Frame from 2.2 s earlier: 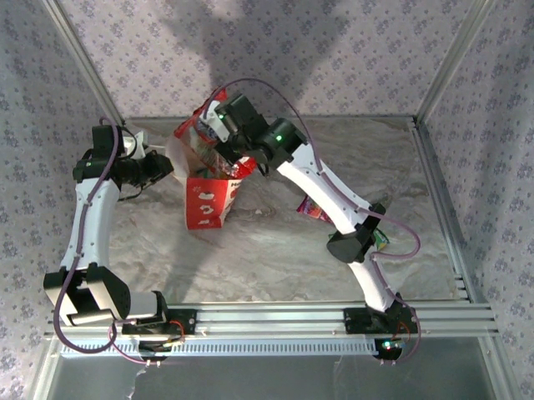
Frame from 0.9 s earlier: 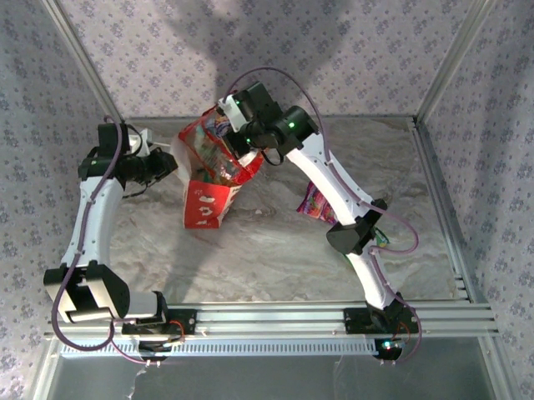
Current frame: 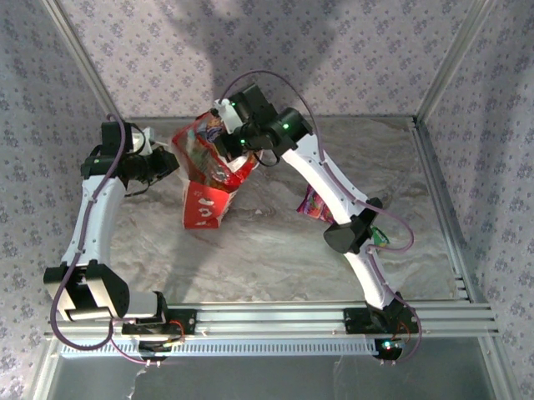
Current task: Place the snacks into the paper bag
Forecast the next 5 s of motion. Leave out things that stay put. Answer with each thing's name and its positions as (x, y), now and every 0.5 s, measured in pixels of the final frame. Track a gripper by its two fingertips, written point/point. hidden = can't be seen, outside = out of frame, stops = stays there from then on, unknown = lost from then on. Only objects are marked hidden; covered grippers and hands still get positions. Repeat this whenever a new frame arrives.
red paper bag: (206, 183) (205, 182) (205, 182) (204, 182) (203, 181) (200, 179) (199, 177) (199, 177) (199, 177) (204, 177) (224, 177)
large red snack packet: (214, 152) (206, 153) (204, 154) (202, 155) (202, 165) (203, 169) (203, 169) (203, 169) (204, 168) (206, 167) (225, 167)
robot's left gripper: (176, 166)/(178, 165) (176, 167)/(178, 165) (176, 167)/(178, 165) (175, 167)/(177, 165) (175, 167)/(177, 166) (169, 167)/(171, 166) (169, 169)/(171, 167) (168, 165)/(174, 162) (166, 163)/(177, 158) (173, 160)/(183, 157) (198, 158)/(208, 156)
robot's right gripper: (218, 148)/(219, 147) (209, 151)/(209, 151) (209, 151)/(210, 150) (201, 157)/(208, 155) (205, 159)/(219, 152) (238, 149)/(253, 142) (233, 157)/(247, 151) (218, 145)/(233, 140) (224, 140)/(224, 140) (233, 137)/(233, 137) (260, 139)/(260, 139)

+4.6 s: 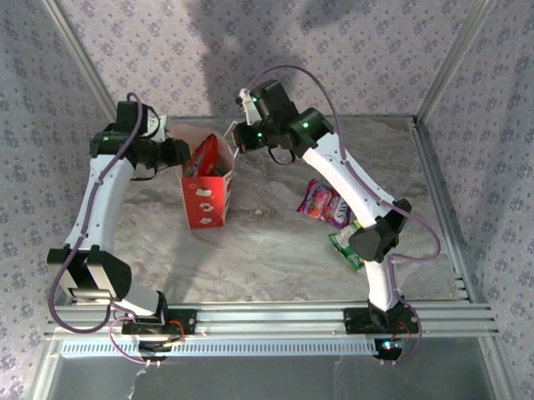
red paper bag: (204, 177) (229, 177) (251, 176) (256, 176) (259, 177) (257, 177) (250, 177) stops
large red snack packet: (206, 167) (229, 167) (251, 166) (257, 166) (259, 167) (258, 167) stops
robot's left gripper: (178, 160)/(188, 156) (201, 158)/(211, 155) (218, 161)/(228, 159) (222, 158)/(232, 156) (230, 158)/(237, 157) (227, 159)/(227, 159) (216, 164)/(217, 164) stops
robot's right gripper: (237, 137)/(237, 137) (266, 138)/(266, 138) (283, 136)/(284, 136) (279, 147)/(296, 143) (318, 161)/(341, 160) (343, 191)/(365, 196) (355, 217)/(376, 229) (357, 238)/(374, 255) (351, 247)/(367, 265) stops

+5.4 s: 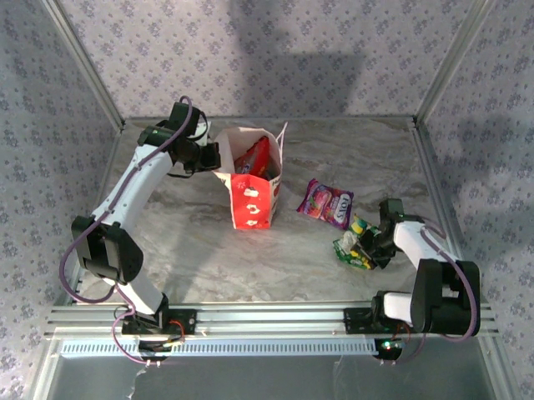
green snack packet: (360, 243) (357, 232) (355, 221) (350, 200) (344, 175) (336, 151) (328, 125) (304, 102) (261, 108) (248, 121) (249, 139)
robot's left gripper: (217, 165)/(217, 165) (217, 165)/(217, 165) (217, 165)/(217, 164) (217, 164)/(218, 164) (219, 161)/(222, 160) (223, 154)/(230, 153) (227, 153)/(232, 153) (228, 154)/(229, 154) (227, 154)/(228, 154) stops
robot's right gripper: (353, 255)/(360, 262) (350, 246)/(353, 248) (353, 234)/(356, 236) (353, 217)/(356, 218) (346, 184)/(349, 185) (344, 170)/(347, 170) (337, 147)/(339, 147) (308, 118)/(311, 118) (267, 122)/(270, 121) (260, 134)/(262, 133) (259, 150)/(262, 149)

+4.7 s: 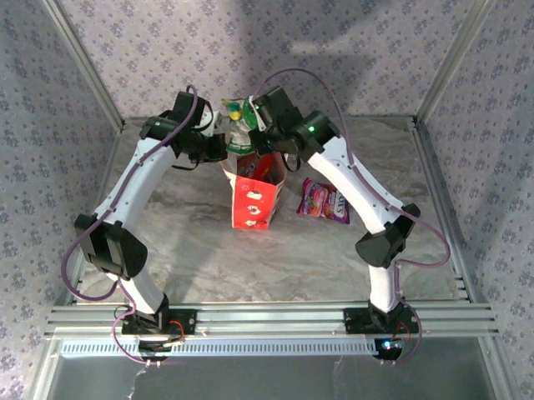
green snack packet: (248, 127) (249, 147) (250, 148) (251, 150) (252, 151) (253, 154) (253, 157) (252, 159) (250, 160) stops
robot's right gripper: (259, 139)/(261, 138) (260, 155)/(263, 154) (258, 160)/(261, 160) (261, 157)/(263, 157) (261, 162)/(267, 160) (257, 172)/(265, 170) (263, 162)/(275, 159) (287, 157)/(302, 153) (319, 166)/(340, 165) (344, 180)/(366, 184) (345, 187)/(366, 195)

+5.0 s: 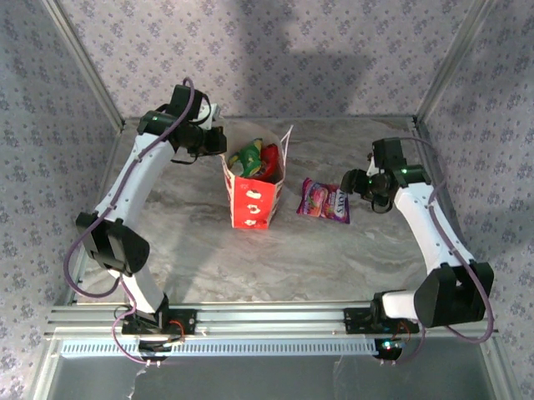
robot's right gripper: (345, 187)/(366, 195) (335, 201)/(353, 212) (327, 208)/(346, 221) (321, 214)/(339, 230) (320, 206)/(335, 224) (320, 206)/(335, 224) (321, 203)/(334, 220) (325, 207)/(335, 220) (334, 212)/(338, 216) (348, 213)/(351, 215) (321, 204)/(337, 208)

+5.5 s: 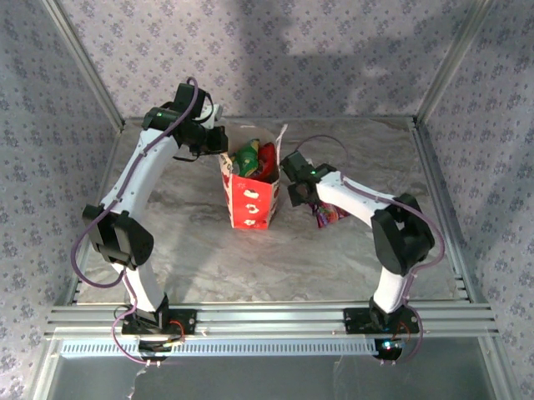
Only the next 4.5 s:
purple candy packet: (330, 205) (330, 205) (333, 205) (338, 206) (342, 207) (343, 201) (341, 188) (337, 172) (323, 153) (300, 130)
robot's right gripper: (300, 196)/(321, 191) (305, 202)/(324, 193) (309, 206)/(326, 196) (321, 206)/(330, 202) (329, 203)/(330, 202) (336, 197)/(337, 197) (338, 189)/(339, 189) (333, 169)/(334, 169) (320, 154)/(321, 154) (301, 133)/(302, 133)

